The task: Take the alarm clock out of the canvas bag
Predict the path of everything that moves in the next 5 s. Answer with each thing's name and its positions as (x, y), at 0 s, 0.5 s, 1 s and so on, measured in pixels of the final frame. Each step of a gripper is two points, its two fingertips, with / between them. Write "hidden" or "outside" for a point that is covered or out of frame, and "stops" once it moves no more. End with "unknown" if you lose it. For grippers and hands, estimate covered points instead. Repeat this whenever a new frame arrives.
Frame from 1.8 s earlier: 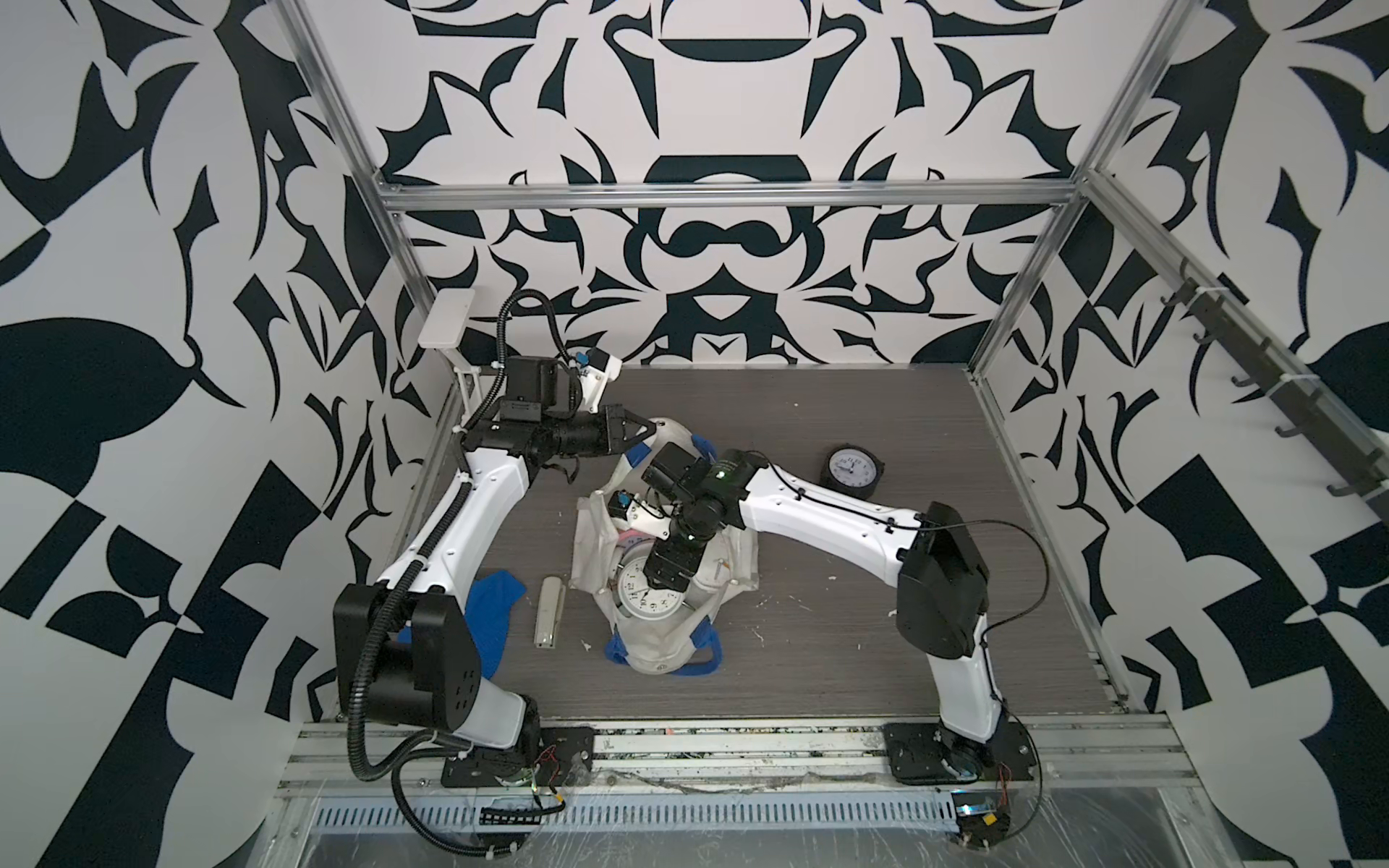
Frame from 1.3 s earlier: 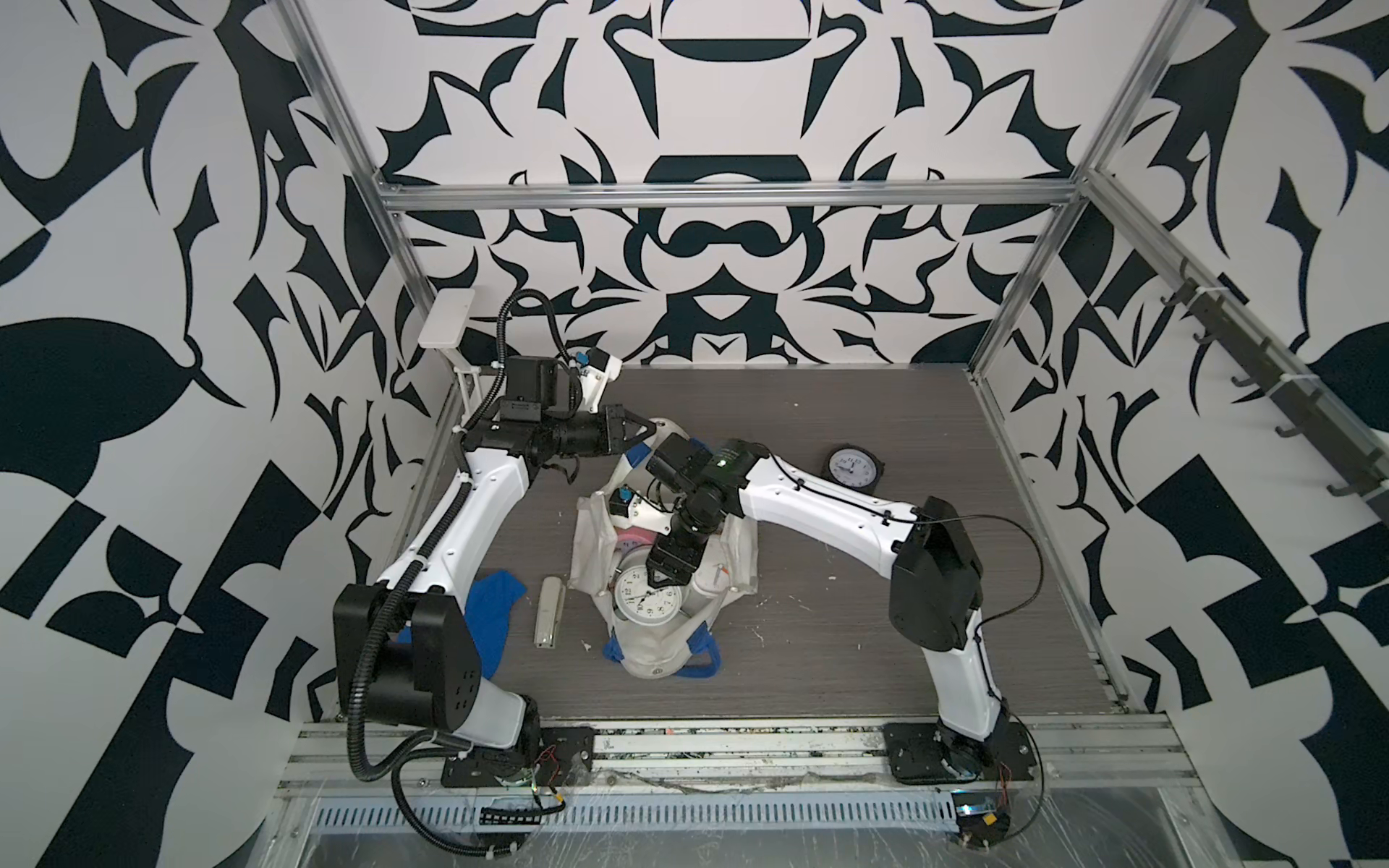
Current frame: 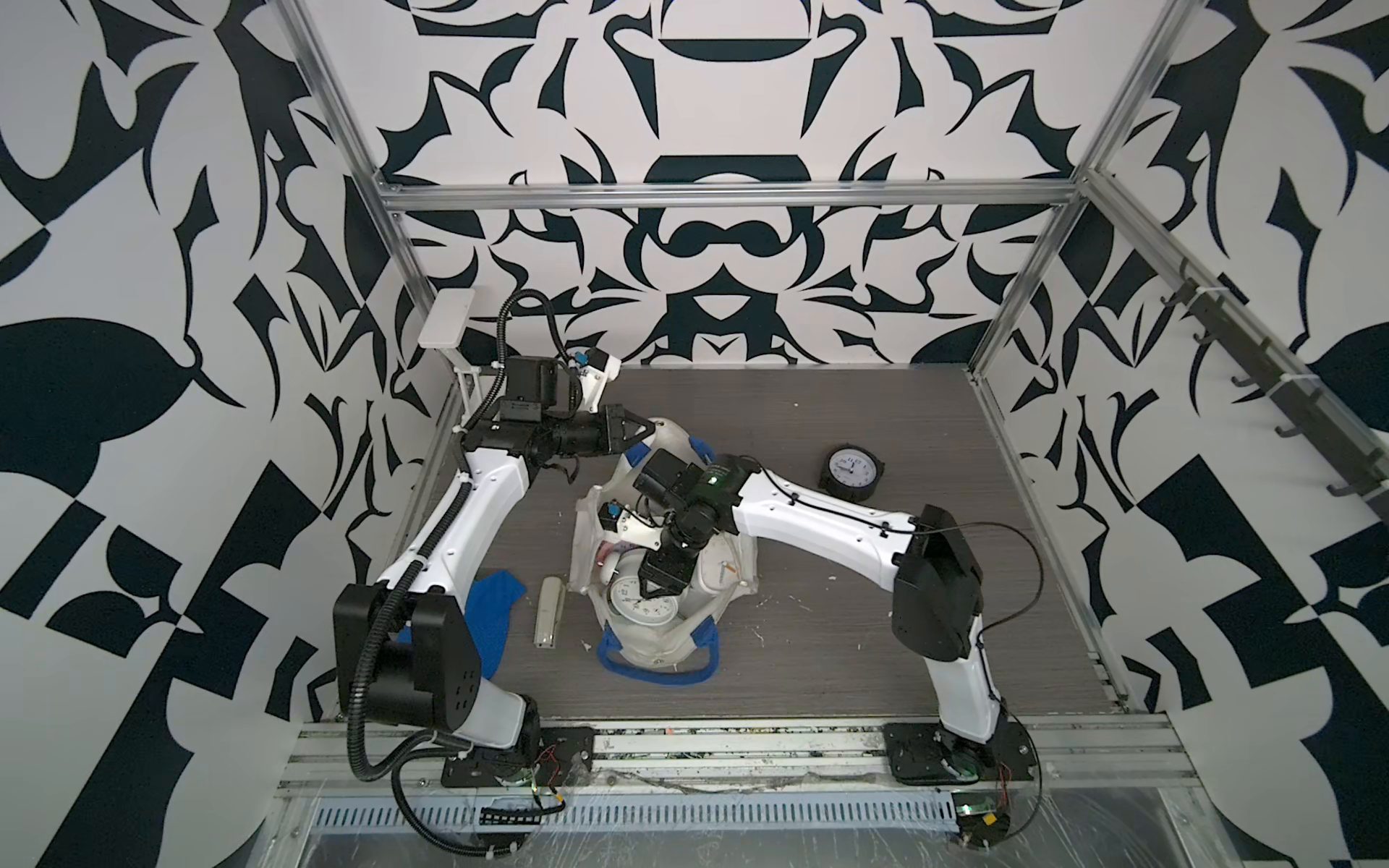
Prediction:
large white twin-bell alarm clock: (645, 590) (688, 517) (826, 424) (851, 481) (845, 526) (842, 534) (844, 540) stops
right gripper: (640, 597)/(647, 579) (695, 523)/(708, 526) (827, 431)/(841, 448) (853, 477)/(869, 497) (846, 518)/(867, 538) (842, 525)/(866, 548) (840, 534)/(872, 566) (860, 521)/(886, 556) (772, 473)/(797, 472) (656, 499)/(675, 472) (638, 552)/(654, 539)

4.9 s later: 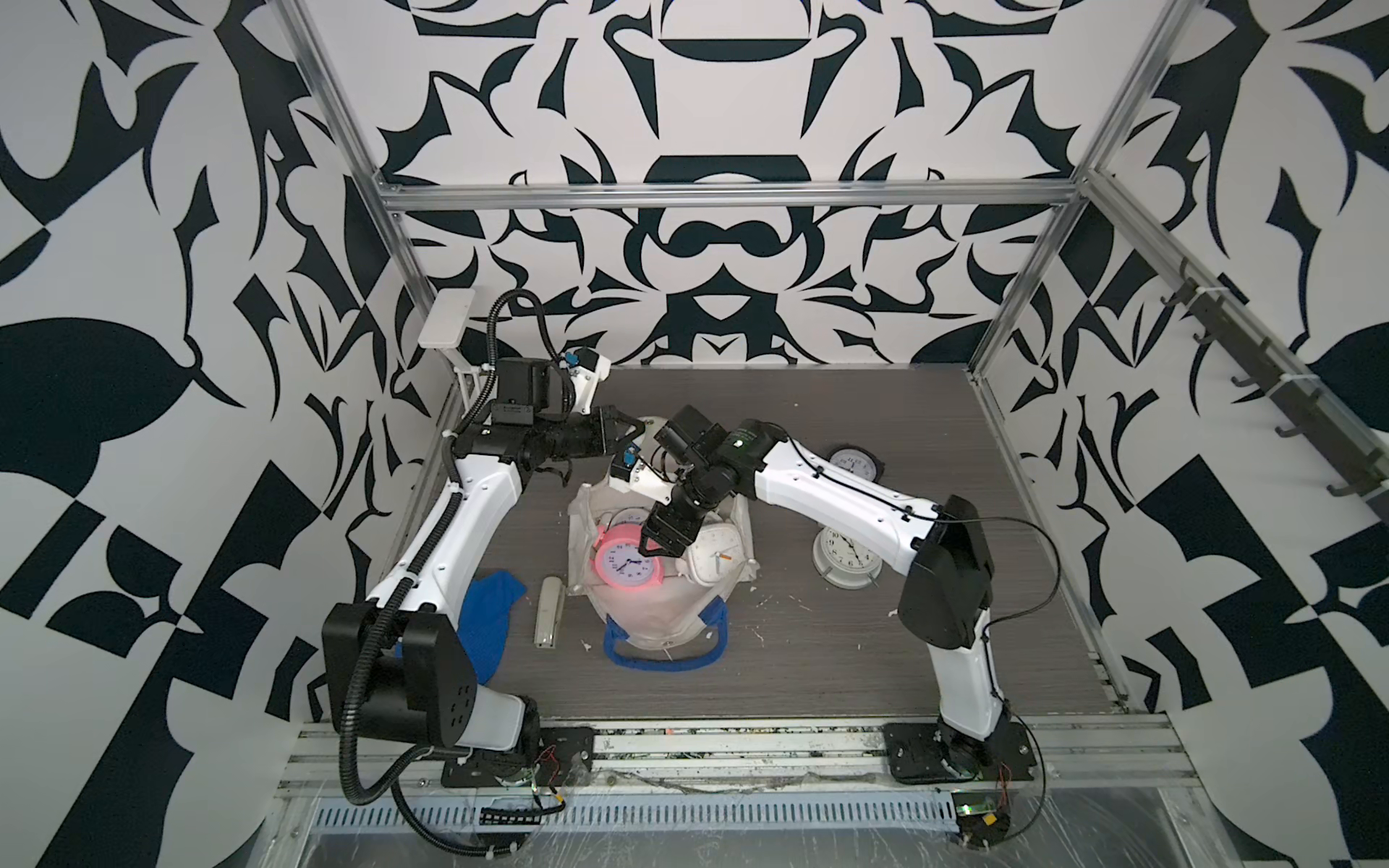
pink alarm clock: (629, 558) (627, 558) (627, 558) (629, 558) (632, 560) (636, 545) (684, 473) (828, 410) (922, 423) (937, 470) (930, 484)
right gripper: (640, 551)/(655, 538) (629, 553)/(647, 542) (625, 556)/(641, 544) (622, 562)/(636, 548) (621, 569)/(634, 553) (631, 550)/(645, 537) (691, 478)/(708, 471) (836, 406)/(853, 420) (927, 414)/(941, 437) (938, 458)/(952, 482) (930, 475)/(945, 499)

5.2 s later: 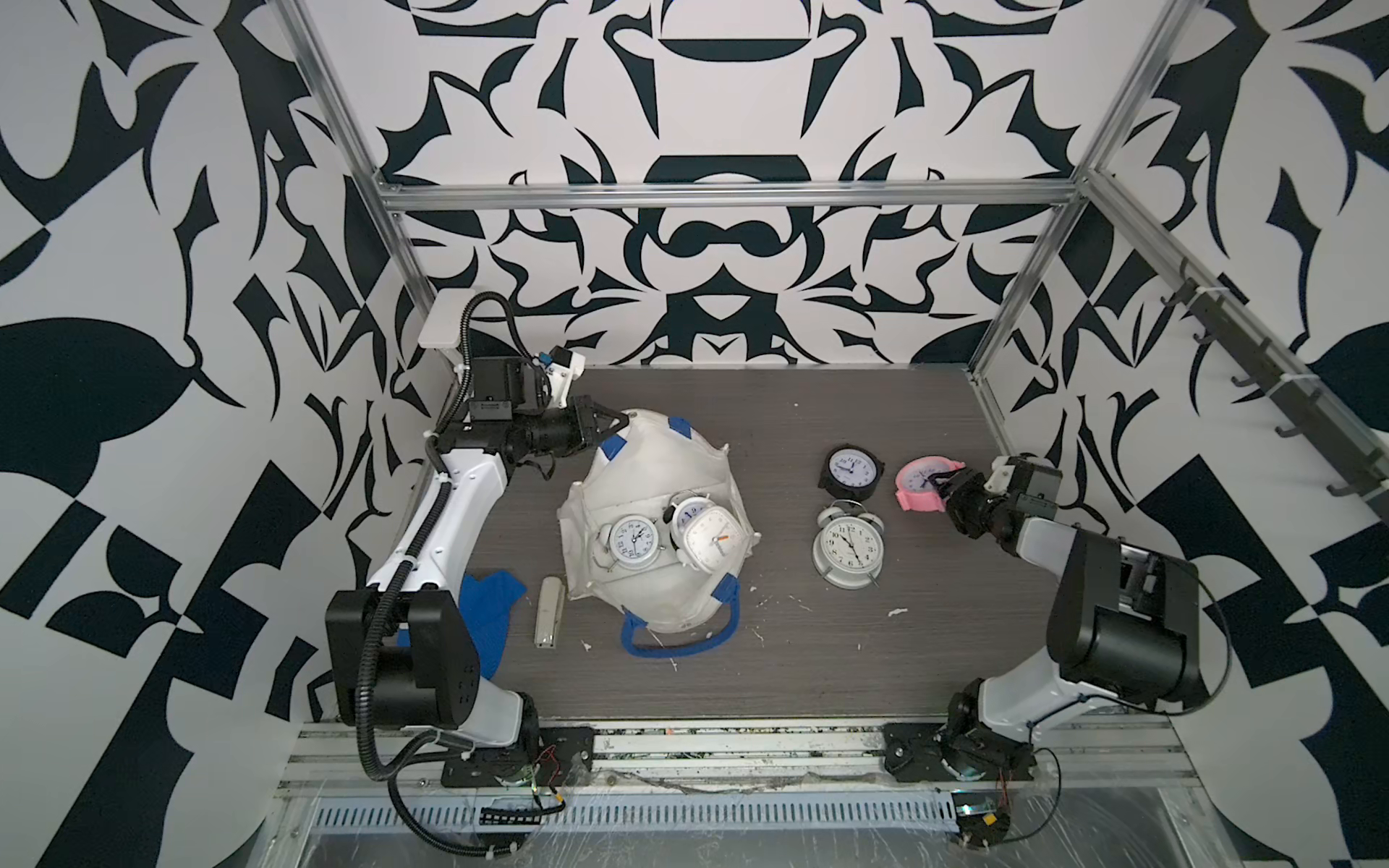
white square alarm clock: (712, 538) (712, 538) (712, 538) (712, 538) (712, 538) (713, 538) (715, 536) (716, 535) (708, 537) (688, 545) (660, 569)
right gripper: (929, 477)/(944, 501) (935, 482)/(952, 509) (941, 487)/(961, 516) (940, 456)/(964, 482) (763, 444)/(790, 454) (667, 510)/(692, 491) (670, 525)/(691, 531) (672, 526)/(694, 543) (668, 526)/(692, 542) (658, 534)/(679, 545) (658, 534)/(677, 545)

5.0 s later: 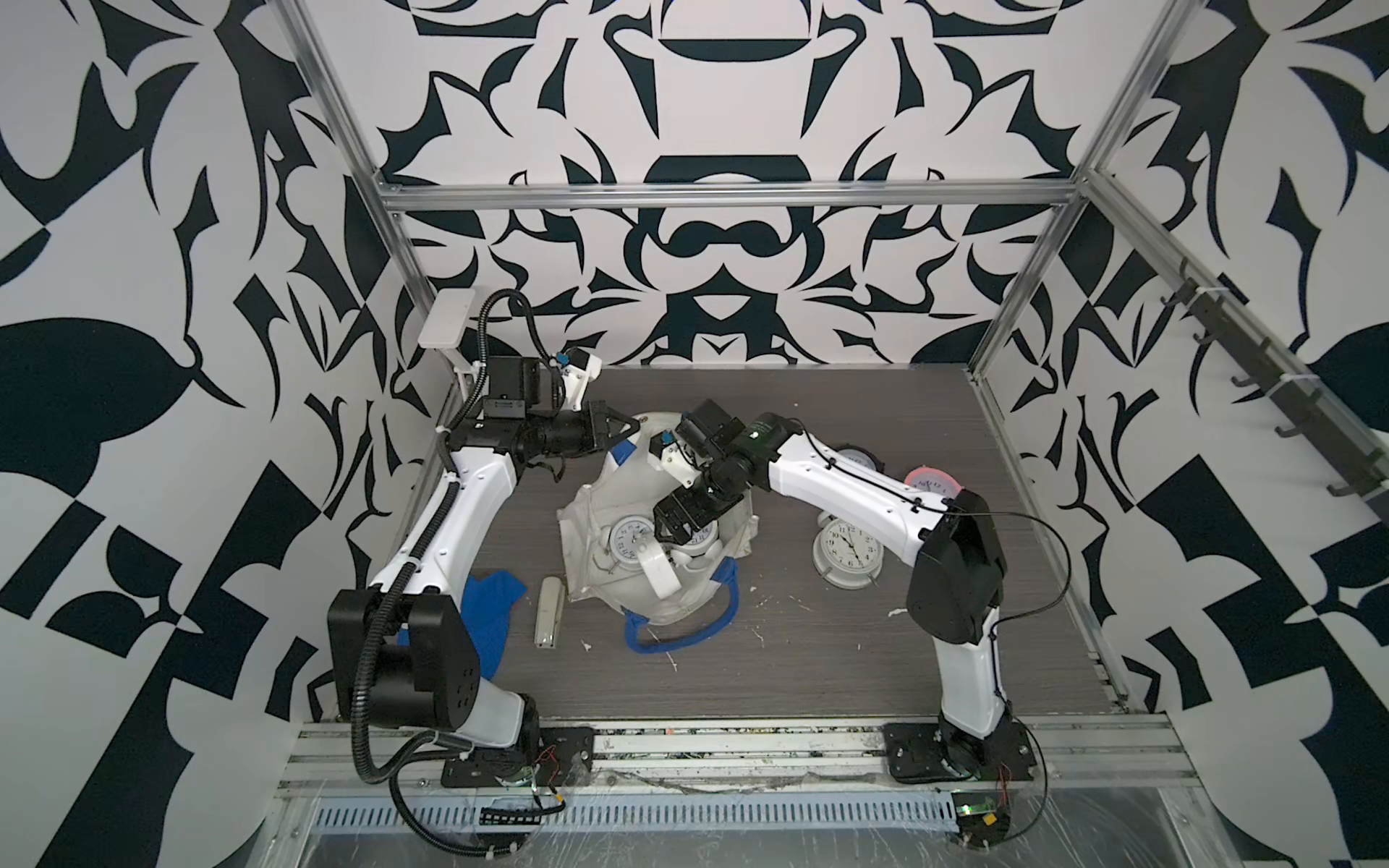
white square alarm clock: (660, 569) (671, 564) (672, 562) (671, 560) (669, 558) (713, 466) (788, 391) (803, 395) (781, 432) stops
right gripper: (658, 534)/(677, 545) (642, 553)/(662, 571) (648, 552)/(666, 569) (650, 551)/(666, 565) (651, 551)/(666, 560) (707, 466)/(725, 467) (787, 385)/(803, 397) (801, 388)/(817, 400) (778, 423)/(796, 434) (764, 423)/(784, 435) (766, 424)/(790, 439)

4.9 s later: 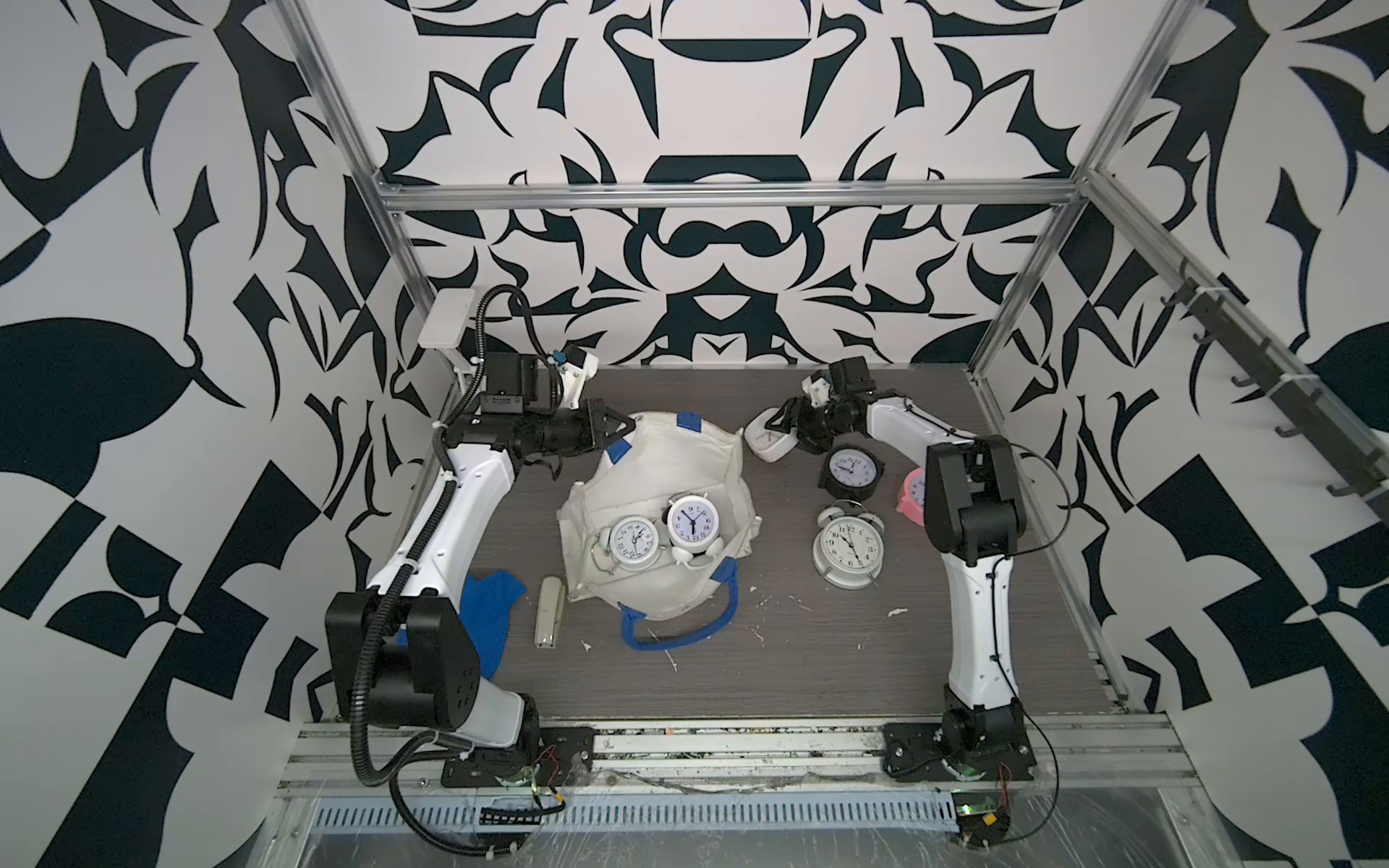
right gripper: (764, 423)/(788, 438) (775, 427)/(799, 441) (791, 407)/(814, 419) (771, 396)/(795, 409) (705, 441)/(731, 454) (664, 523)/(688, 530) (649, 533)/(675, 548) (655, 514)/(679, 536) stops

